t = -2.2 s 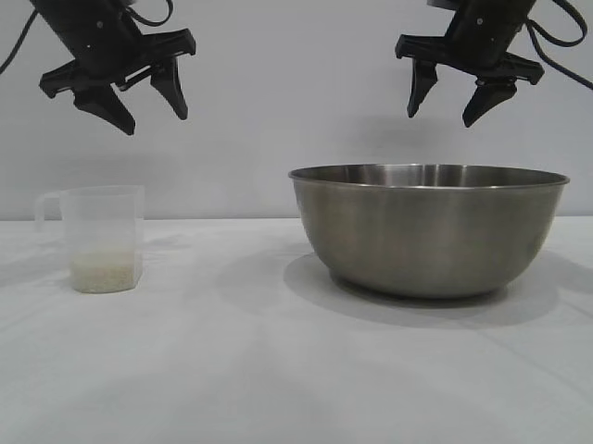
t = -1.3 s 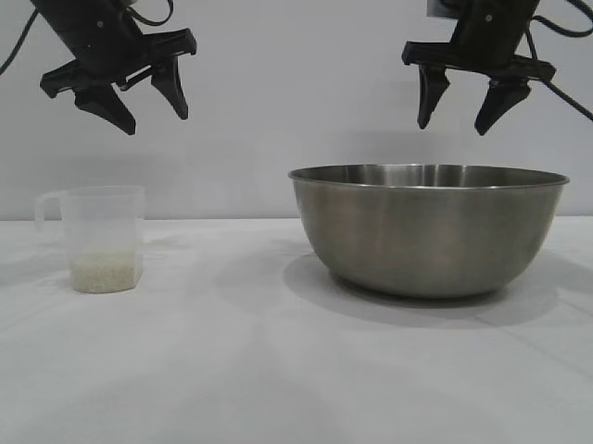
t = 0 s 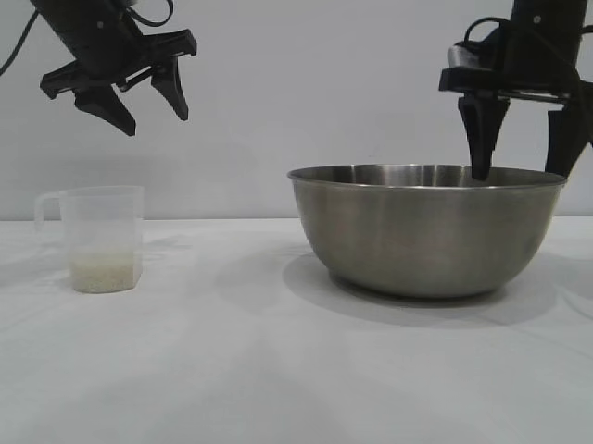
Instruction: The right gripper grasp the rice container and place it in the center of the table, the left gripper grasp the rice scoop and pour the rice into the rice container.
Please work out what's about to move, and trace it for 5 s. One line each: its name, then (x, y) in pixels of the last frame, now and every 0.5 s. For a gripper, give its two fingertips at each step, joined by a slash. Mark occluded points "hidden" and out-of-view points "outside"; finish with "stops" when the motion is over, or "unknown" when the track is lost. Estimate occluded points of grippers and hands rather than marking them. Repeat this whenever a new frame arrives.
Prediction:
stainless steel bowl: (428, 229) (418, 229) (398, 229) (367, 232) (304, 245) stops
right gripper: (480, 179)/(554, 183) (497, 201)/(563, 215) (494, 203)/(531, 211) (479, 209)/(493, 210) (423, 224)/(447, 228) (397, 225)/(476, 240) (417, 153)/(499, 155) outside outside outside outside

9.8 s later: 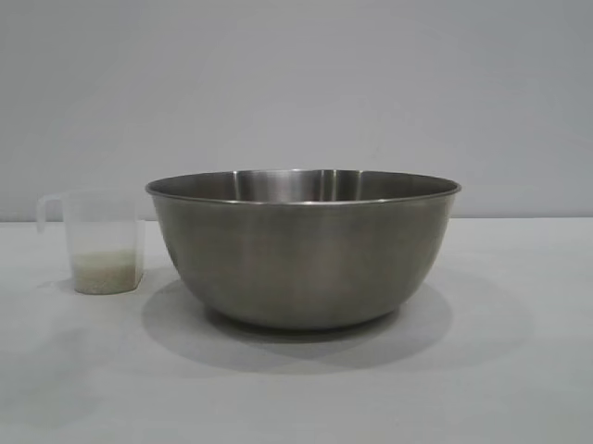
clear plastic measuring cup: (100, 239) (100, 239) (100, 239) (100, 239) (100, 239) (103, 239) (106, 239) (120, 236) (131, 236) (139, 237) (158, 238)
left gripper: outside outside (1, 201)/(0, 166) (34, 204)/(27, 166) (49, 225)/(40, 185) (61, 220)/(55, 186) (69, 228)/(72, 200) (95, 198)/(94, 191) (112, 207)/(109, 203) (110, 212)/(111, 207) (119, 218)/(128, 213)

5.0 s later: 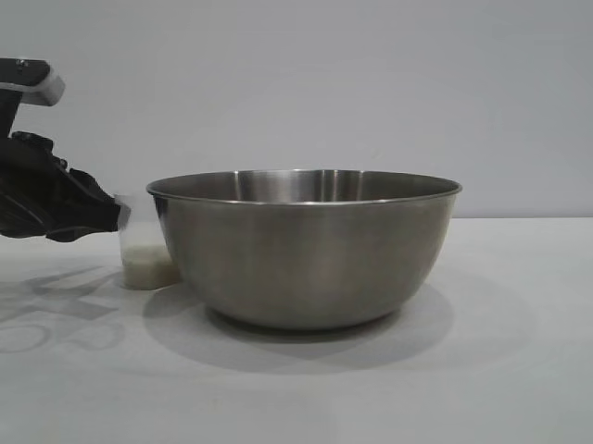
clear plastic measuring cup: (158, 238) (168, 238) (177, 235) (192, 229) (185, 179) (203, 97) (248, 98) (247, 102) (262, 108) (270, 112) (285, 110)
left gripper: (119, 218)/(128, 213) (128, 218)/(136, 215) (142, 219)/(153, 209) (167, 222)/(178, 203) (163, 173)/(169, 151) (173, 94)/(198, 62) (252, 50)/(256, 39) (267, 54)/(268, 42) (288, 58)/(292, 44) (305, 59)/(310, 44) (328, 59)/(335, 41)

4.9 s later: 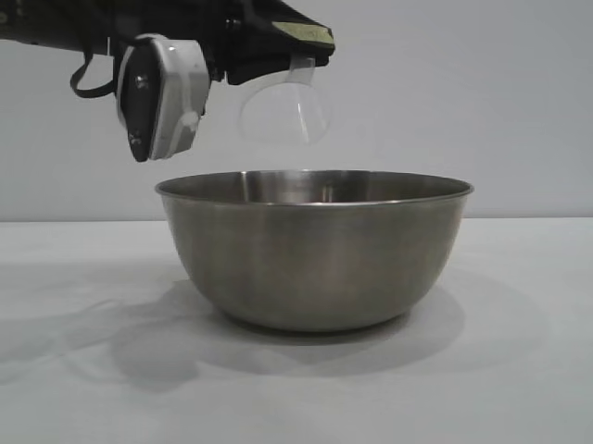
clear plastic measuring cup: (284, 111) (292, 103) (297, 95) (288, 62) (208, 73) (127, 87) (94, 130) (87, 197) (90, 236) (96, 242) (99, 241)
left gripper: (327, 60)/(334, 43) (335, 53)/(342, 36) (339, 45)/(346, 28) (305, 14)/(308, 3) (228, 41)/(227, 33) (150, 70)/(146, 66) (109, 101)/(106, 97) (100, 164)/(97, 160) (101, 209)/(99, 204) (86, 233)/(67, 242) (53, 225)/(33, 216)

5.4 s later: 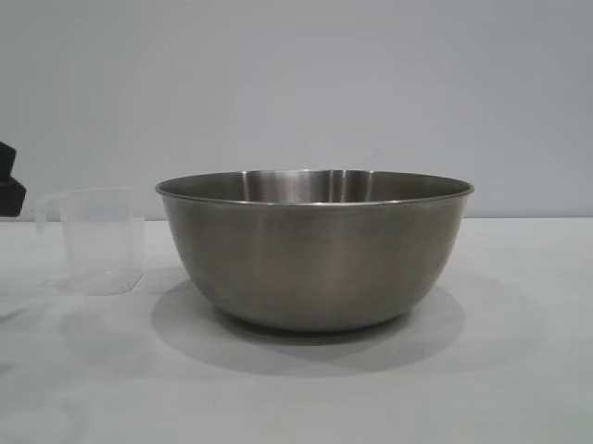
left gripper: (22, 202)/(13, 160) outside outside outside (33, 189)/(0, 194) outside outside outside outside outside outside

